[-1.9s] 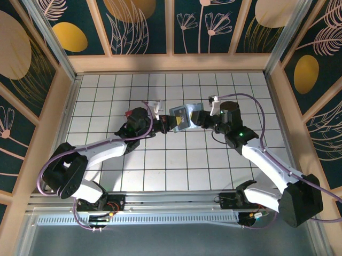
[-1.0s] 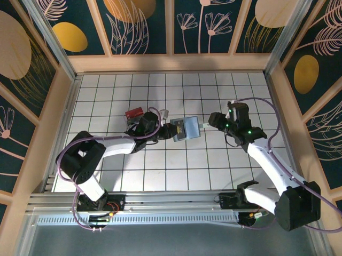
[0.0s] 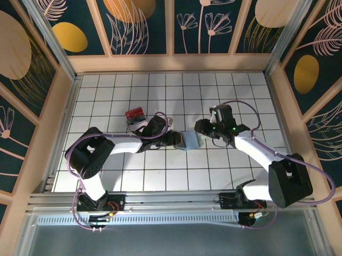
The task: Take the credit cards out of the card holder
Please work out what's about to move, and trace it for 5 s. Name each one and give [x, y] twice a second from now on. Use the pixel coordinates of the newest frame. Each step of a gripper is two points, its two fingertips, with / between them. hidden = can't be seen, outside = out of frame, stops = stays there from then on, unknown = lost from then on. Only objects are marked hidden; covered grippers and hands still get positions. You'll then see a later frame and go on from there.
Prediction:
robot's left gripper: [177, 139]/[182, 138] [165, 132]/[174, 131] [167, 134]/[174, 133] [169, 139]/[173, 139] stops
robot's right gripper: [195, 126]/[202, 128] [195, 127]/[201, 128] [188, 130]/[193, 131] [184, 135]/[187, 136] [183, 139]/[186, 140] [181, 138]/[184, 139] [180, 139]/[183, 139] [180, 139]/[182, 140] [182, 138]/[184, 139] stops

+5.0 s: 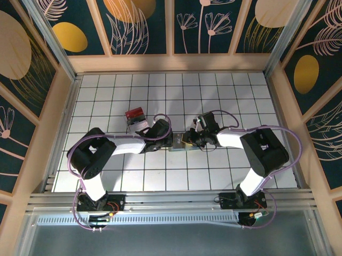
black credit card: [178, 141] [178, 141] [178, 140] [179, 139] [180, 139] [183, 138] [189, 137] [191, 130] [189, 117] [185, 113] [181, 115]
robot's left gripper: [172, 138]/[172, 138] [172, 138]/[173, 138] [172, 138]/[173, 138] [172, 138]/[173, 138] [172, 138]/[173, 138] [172, 138]/[172, 138] [171, 138]/[172, 138] [169, 130]/[174, 129] [170, 118]/[178, 116] [175, 112]/[179, 112] [180, 111]/[182, 111]
robot's right gripper: [182, 139]/[185, 141] [182, 139]/[183, 140] [180, 138]/[182, 139] [180, 138]/[181, 138] [183, 138]/[184, 138] [187, 137]/[187, 137] [192, 135]/[192, 135] [194, 129]/[195, 129] [194, 116]/[194, 117] [190, 113]/[191, 114] [187, 116]/[187, 116]

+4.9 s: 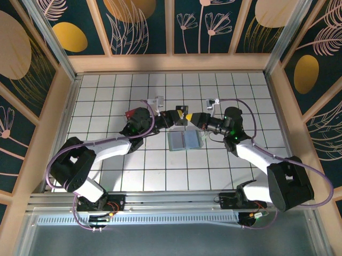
black credit card: [182, 116] [177, 113] hidden hidden [136, 119] [136, 120] [136, 119] stops
robot's left gripper: [180, 112]/[182, 112] [177, 108]/[177, 108] [156, 106]/[156, 106] [142, 106]/[142, 106] [139, 111]/[139, 111] [140, 114]/[140, 114] [139, 116]/[139, 116] [141, 115]/[141, 115] [140, 114]/[142, 116] [135, 102]/[140, 107] [123, 94]/[138, 97]
robot's right gripper: [187, 116]/[187, 116] [187, 115]/[190, 116] [192, 116]/[199, 118] [196, 116]/[203, 118] [198, 115]/[206, 117] [199, 114]/[206, 117] [199, 115]/[206, 117] [199, 115]/[206, 117] [199, 115]/[206, 117] [199, 116]/[206, 119] [189, 127]/[196, 127]

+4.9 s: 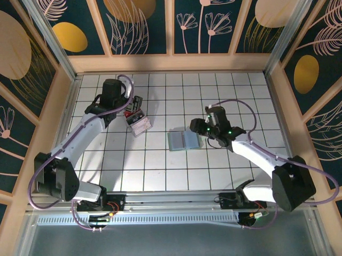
robot's left gripper: [124, 92]/[139, 97] [117, 106]/[136, 103] [111, 107]/[129, 101] [111, 108]/[129, 102] [111, 107]/[128, 101] [113, 109]/[130, 104] [113, 109]/[130, 104] [113, 109]/[130, 103] [114, 109]/[132, 104] [114, 108]/[132, 103] [136, 112]/[154, 112]
robot's right gripper: [192, 124]/[199, 125] [174, 135]/[181, 134] [170, 141]/[180, 138] [171, 143]/[180, 140] [174, 141]/[177, 140] [171, 143]/[179, 140] [171, 144]/[179, 141] [173, 143]/[179, 141] [180, 140]/[187, 138] [190, 136]/[197, 135] [198, 137]/[204, 136]

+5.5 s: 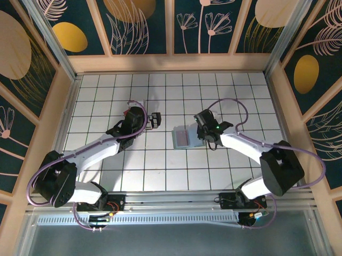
robot's left gripper: [139, 114]/[157, 113] [136, 113]/[154, 111] [134, 112]/[152, 109] [134, 112]/[152, 109] [134, 112]/[152, 109] [133, 113]/[152, 110] [132, 113]/[151, 110] [143, 116]/[162, 115] [154, 123]/[173, 125] [159, 126]/[177, 129] [160, 130]/[177, 133]
robot's right gripper: [203, 131]/[208, 131] [182, 133]/[187, 132] [176, 140]/[185, 138] [175, 142]/[185, 140] [177, 142]/[183, 140] [182, 137]/[187, 135] [192, 135]/[198, 134] [198, 135]/[204, 135] [202, 130]/[207, 130] [193, 128]/[195, 128] [187, 133]/[190, 133]

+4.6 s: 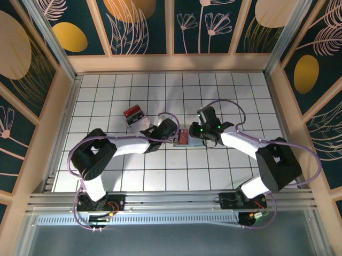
robot's right gripper: [191, 130]/[193, 130] [186, 133]/[189, 133] [187, 136]/[190, 137] [188, 136]/[191, 137] [188, 135]/[190, 136] [186, 137]/[189, 138] [185, 138]/[187, 138] [185, 137]/[186, 137] [185, 136]/[186, 136] [188, 135]/[188, 135] [189, 135]/[189, 135]

